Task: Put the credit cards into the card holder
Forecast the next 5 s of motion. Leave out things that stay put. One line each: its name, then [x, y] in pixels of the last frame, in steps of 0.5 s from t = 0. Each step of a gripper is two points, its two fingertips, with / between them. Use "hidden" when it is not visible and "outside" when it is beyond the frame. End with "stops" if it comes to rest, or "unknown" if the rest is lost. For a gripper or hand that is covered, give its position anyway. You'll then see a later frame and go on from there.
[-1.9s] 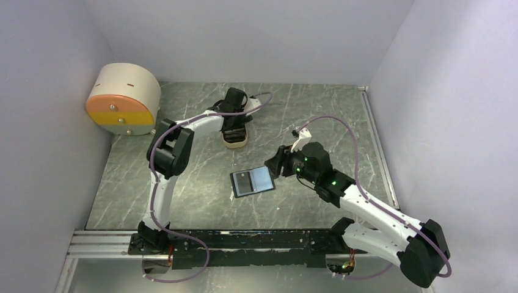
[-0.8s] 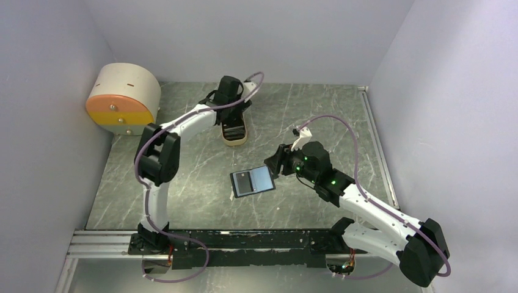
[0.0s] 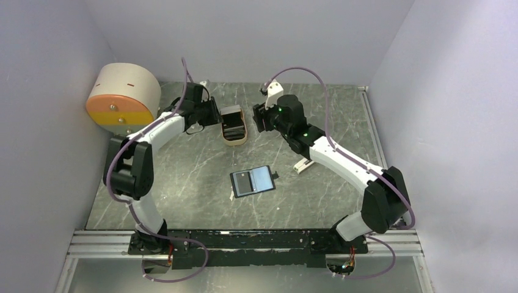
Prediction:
beige oval card tray: [233, 125] [233, 125] [233, 126] [234, 128] [238, 137] stops
black credit card: [232, 121] [232, 121] [232, 121] [233, 123] [238, 132] [238, 132] hidden hidden hidden hidden hidden
robot's left gripper: [220, 122]/[223, 121] [222, 125]/[226, 124] [224, 127]/[224, 126] [225, 129]/[225, 129] [228, 136]/[230, 136] [227, 133]/[231, 132] [226, 142]/[229, 141] stops
robot's right gripper: [254, 117]/[267, 110] [257, 119]/[270, 112] [258, 119]/[272, 113] [258, 121]/[271, 114] [250, 127]/[261, 117] [241, 133]/[247, 120] [238, 131]/[241, 116] [240, 128]/[242, 116] [240, 124]/[242, 116] [240, 122]/[242, 117] [239, 121]/[240, 121]

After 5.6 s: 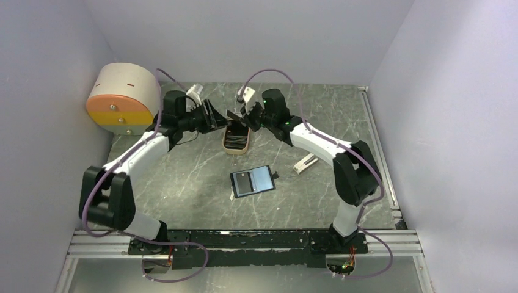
black credit card: [235, 117] [237, 114] [236, 117] [235, 120] [235, 132] [238, 152] [246, 175] [248, 180] stops
robot's left gripper: [225, 125]/[230, 123] [226, 123]/[229, 120] [226, 122]/[228, 118] [232, 121]/[232, 121] [232, 128]/[232, 128] [236, 152]/[236, 152] [245, 173]/[245, 173] [247, 178]/[247, 178] stops
robot's right gripper: [241, 120]/[241, 119] [243, 121]/[243, 121] [242, 121]/[242, 121] [240, 126]/[240, 126] [248, 131]/[254, 132] [256, 150]/[274, 149] [266, 169]/[271, 168] stops

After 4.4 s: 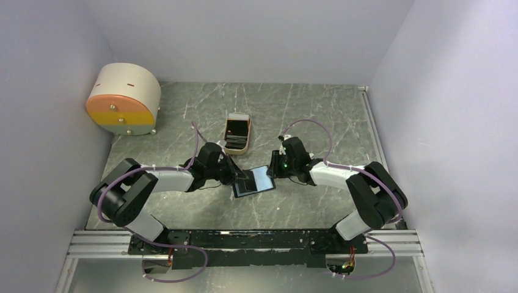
black credit card: [249, 180] [249, 181] [250, 181] [251, 181] [252, 180] [253, 180] [254, 180] [255, 180] [258, 179] [262, 178] [264, 178]
robot's left gripper: [248, 178]/[248, 178] [249, 179]/[249, 179] [249, 179]/[249, 179] [251, 177]/[251, 177] [250, 177]/[250, 177] [251, 177]/[251, 177] [249, 178]/[254, 175] [247, 178]/[252, 176] [252, 177]/[257, 174] [256, 179]/[261, 176] [258, 177]/[263, 174]

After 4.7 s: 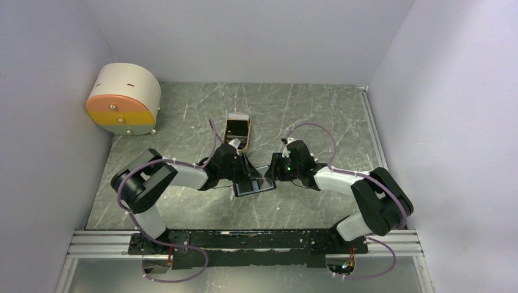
robot's left gripper: [257, 178]/[262, 176] [256, 175]/[261, 172] [244, 173]/[247, 171] [234, 177]/[239, 175] stops
robot's right gripper: [265, 175]/[274, 175] [266, 176]/[275, 176] [266, 175]/[275, 176] [265, 177]/[273, 178] [263, 176]/[271, 177] [264, 175]/[272, 176] [264, 174]/[272, 175] [260, 172]/[268, 173] [257, 172]/[264, 173] [259, 172]/[261, 173] [256, 173]/[258, 173]

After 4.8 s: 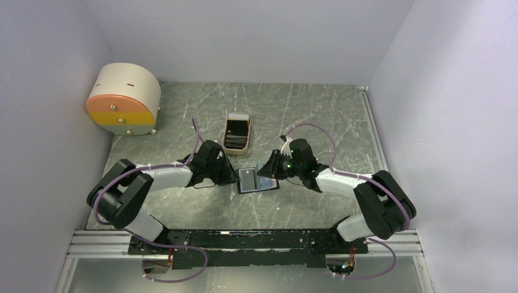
robot's left gripper: [236, 180]/[240, 178] [236, 181]/[240, 178] [238, 175]/[242, 173] [224, 158]/[229, 155] [202, 154]/[208, 150] [207, 166]/[212, 162] stops
robot's right gripper: [257, 173]/[260, 173] [257, 172]/[257, 172] [263, 174]/[267, 175] [257, 148]/[266, 147] [241, 127]/[250, 119] [236, 128]/[240, 115] [240, 123]/[241, 117] [239, 119]/[240, 116] [239, 124]/[239, 124] stops

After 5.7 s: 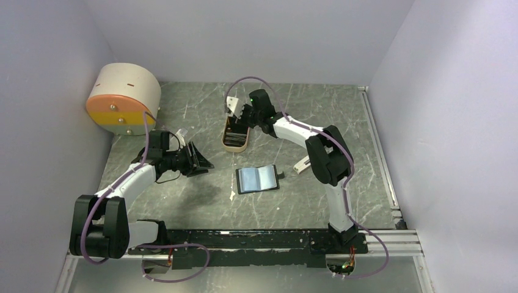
robot's right gripper: [240, 118]/[240, 118] [241, 117]/[241, 117] [240, 120]/[244, 111] [240, 124]/[247, 105] [239, 124]/[242, 112] [239, 122]/[242, 115] [239, 117]/[242, 108] [238, 117]/[241, 109] [237, 125]/[242, 107] [238, 121]/[240, 113] [237, 121]/[240, 111]

